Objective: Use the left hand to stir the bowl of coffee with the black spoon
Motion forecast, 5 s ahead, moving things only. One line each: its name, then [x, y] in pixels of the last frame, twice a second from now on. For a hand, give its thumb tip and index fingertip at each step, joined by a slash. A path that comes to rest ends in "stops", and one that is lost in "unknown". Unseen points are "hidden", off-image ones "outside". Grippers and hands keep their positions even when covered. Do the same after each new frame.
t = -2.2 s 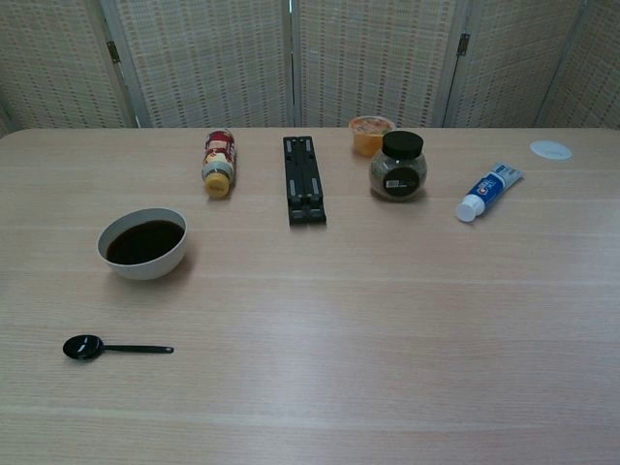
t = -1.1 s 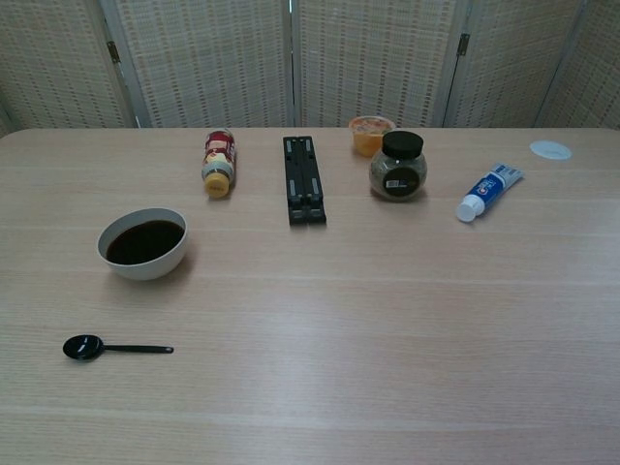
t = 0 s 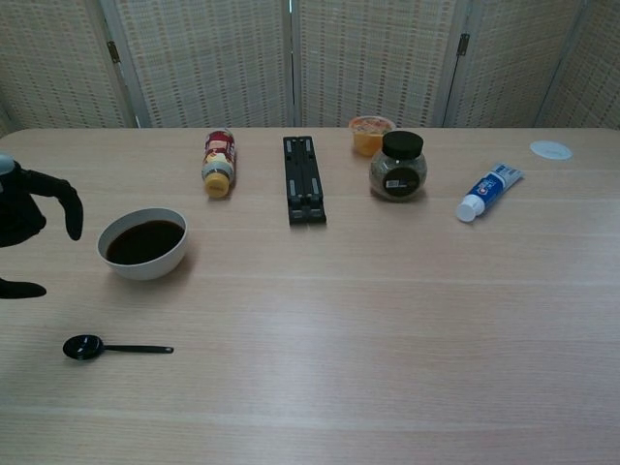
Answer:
left robot hand: [45, 291]/[76, 238] [95, 323]/[127, 276] [115, 344]/[140, 306] [121, 361]/[144, 327] [122, 361]/[141, 333] [126, 364]/[140, 341] [129, 371]/[143, 349] [131, 371]/[144, 350] [139, 364]/[148, 349] [141, 363]/[147, 355] [141, 363]/[146, 357]

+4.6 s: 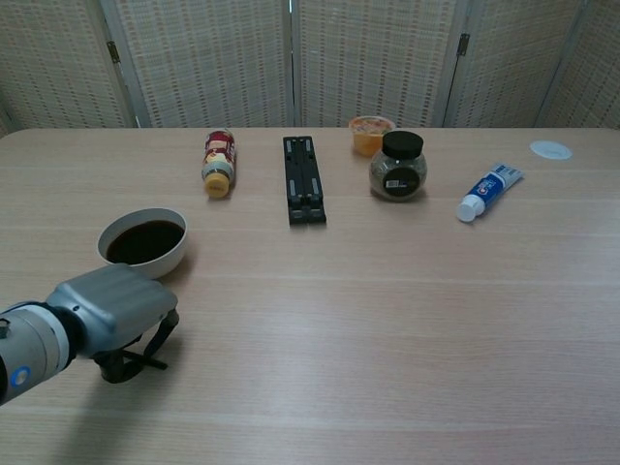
black spoon: [110, 351] [110, 350] [102, 328] [97, 296] [118, 237] [149, 214] [159, 219] [154, 231] [160, 230] [145, 230] [164, 235]
left robot hand: [141, 363]/[146, 357] [141, 363]/[145, 357] [133, 335]/[137, 328] [126, 295]/[130, 287] [141, 225]/[144, 218] [171, 196]/[173, 190] [180, 201]/[181, 195] [175, 217]/[176, 211] [183, 215]/[183, 209] [166, 216]/[167, 209] [186, 225]/[186, 219]

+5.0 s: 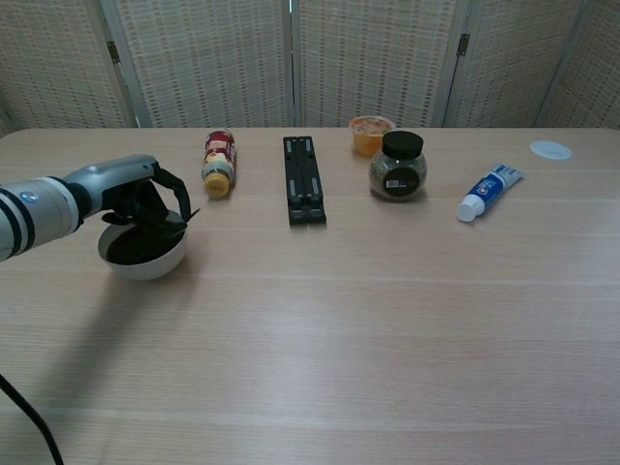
black spoon: [164, 235] [151, 229] [159, 241] [150, 227] [157, 228] [158, 226] [146, 240] [161, 231] [160, 240] [158, 247] [155, 248]
left robot hand: [186, 225]/[186, 219] [172, 213]/[173, 208] [182, 232]/[182, 225] [173, 212]/[174, 207] [180, 214]/[181, 209] [182, 211]/[182, 205] [168, 229]/[168, 223] [184, 217]/[185, 212] [170, 225]/[183, 204] [148, 225]/[169, 186] [107, 201]/[116, 141]

